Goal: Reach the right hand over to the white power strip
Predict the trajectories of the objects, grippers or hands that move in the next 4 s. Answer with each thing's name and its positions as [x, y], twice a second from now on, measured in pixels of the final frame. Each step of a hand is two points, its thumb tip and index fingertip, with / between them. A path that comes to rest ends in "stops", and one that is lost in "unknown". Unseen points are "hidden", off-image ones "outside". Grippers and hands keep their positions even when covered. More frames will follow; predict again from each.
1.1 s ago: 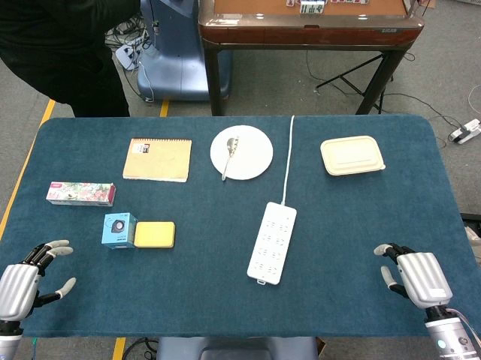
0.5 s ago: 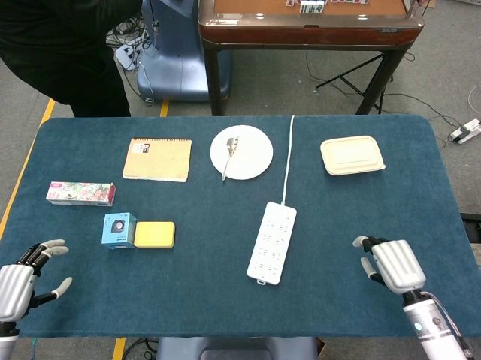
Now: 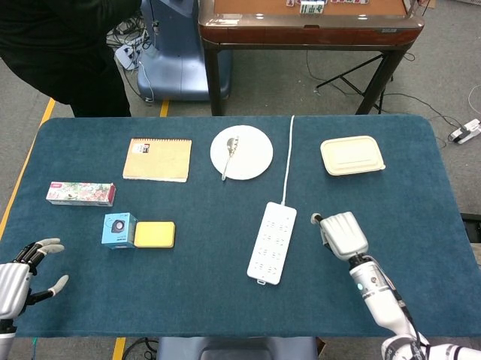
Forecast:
left robot hand: [67, 276]/[63, 247] [67, 275]/[64, 247] [65, 275]/[62, 247] [64, 274]/[60, 246] [62, 274]/[59, 245] [62, 275]/[59, 246] [66, 275]/[63, 247] [71, 276]/[68, 246] [76, 277]/[74, 245]
right robot hand: [322, 232]/[313, 221] [302, 227]/[294, 216] [293, 227]/[285, 215] [288, 226]/[281, 214] [288, 227]/[281, 215] [288, 226]/[280, 213] [302, 226]/[290, 208] [348, 238]/[335, 219] [394, 250]/[379, 230]

